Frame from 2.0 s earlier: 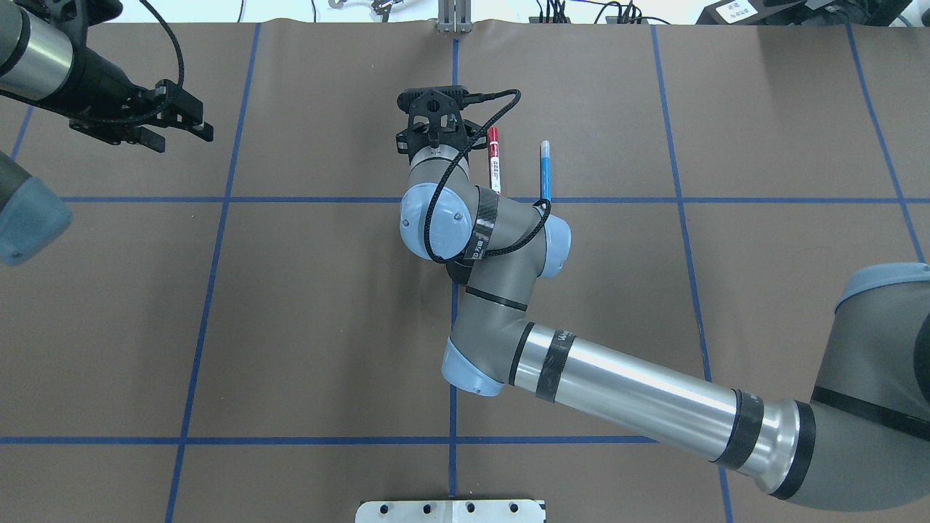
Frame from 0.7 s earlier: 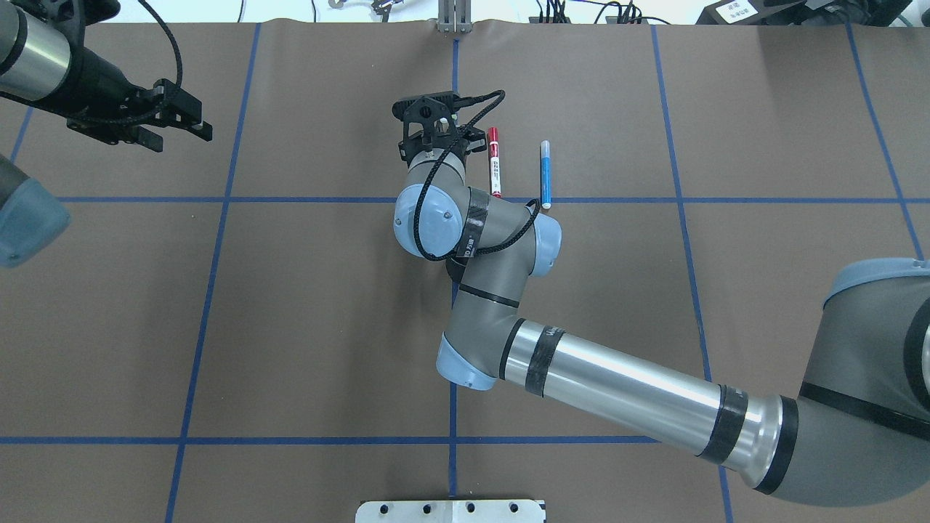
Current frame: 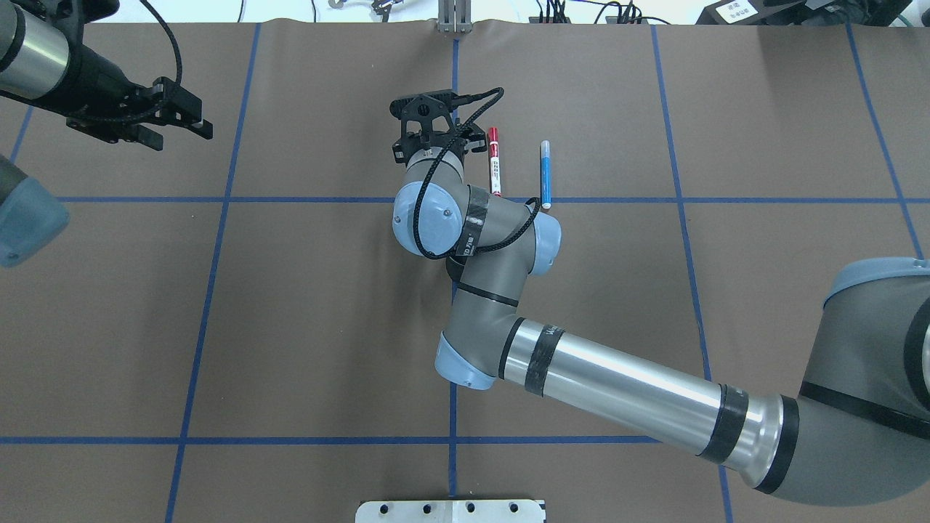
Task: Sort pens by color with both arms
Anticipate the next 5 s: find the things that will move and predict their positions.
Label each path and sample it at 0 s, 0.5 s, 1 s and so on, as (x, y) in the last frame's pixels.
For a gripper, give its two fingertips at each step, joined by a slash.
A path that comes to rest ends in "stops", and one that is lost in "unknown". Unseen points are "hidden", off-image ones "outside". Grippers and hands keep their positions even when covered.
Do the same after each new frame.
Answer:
robot's left gripper: (164, 143)/(210, 133) (170, 142)/(217, 129) (229, 160)/(278, 137) (333, 206)/(390, 177) (445, 220)/(498, 189) (481, 224)/(527, 194) (475, 235)/(518, 207) (471, 256)/(511, 231) (483, 255)/(504, 242) (490, 251)/(498, 246) (500, 243)/(509, 237)
robot's right gripper: (431, 127)/(457, 123) (404, 104)/(447, 99) (494, 97)/(555, 96) (651, 93)/(708, 96) (735, 109)/(792, 108) (766, 119)/(823, 115) stops

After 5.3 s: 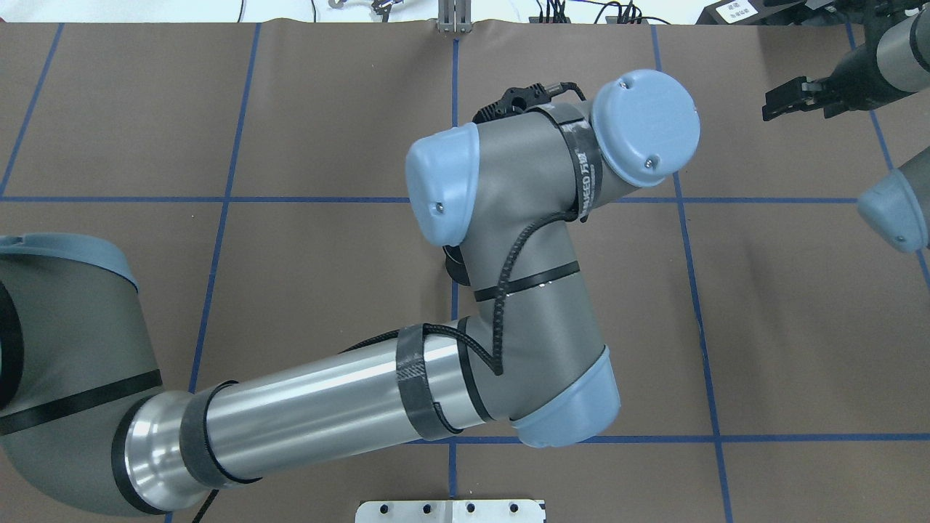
yellow highlighter pen: hidden hidden (387, 122) (384, 125) (381, 131) (384, 139) (398, 146) stops
robot's left gripper: (495, 222)/(505, 217) (445, 166)/(456, 162) (403, 126)/(413, 123) (380, 116)/(389, 114) (373, 127)/(382, 126) (381, 138)/(390, 137) (383, 146)/(399, 144) (368, 148)/(418, 142) (320, 125)/(377, 122) (168, 119)/(232, 126) (13, 122)/(78, 135)
robot's right gripper: (767, 115)/(824, 112) (763, 110)/(820, 107) (761, 101)/(820, 97) (758, 95)/(817, 91) (757, 96)/(816, 91) (757, 96)/(815, 92) (757, 97)/(815, 92) (757, 97)/(815, 92) (754, 96)/(813, 91) (770, 112)/(827, 108) (818, 114)/(873, 110)

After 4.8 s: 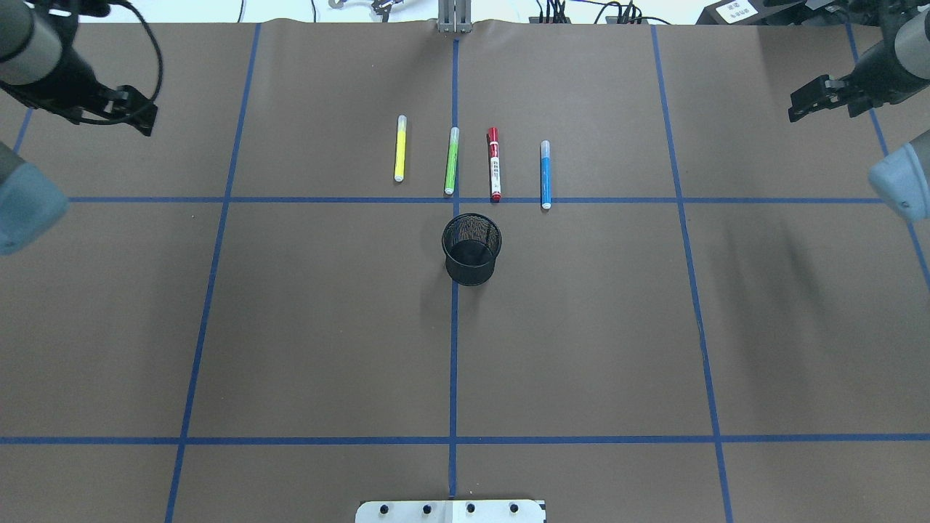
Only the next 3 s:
robot's left gripper: (80, 119)/(146, 131) outside/(12, 138) outside outside outside outside outside
robot's right gripper: (794, 116)/(850, 111) (847, 116)/(902, 111) (891, 141)/outside (900, 153)/outside (906, 155)/outside (922, 157)/outside (925, 158)/outside

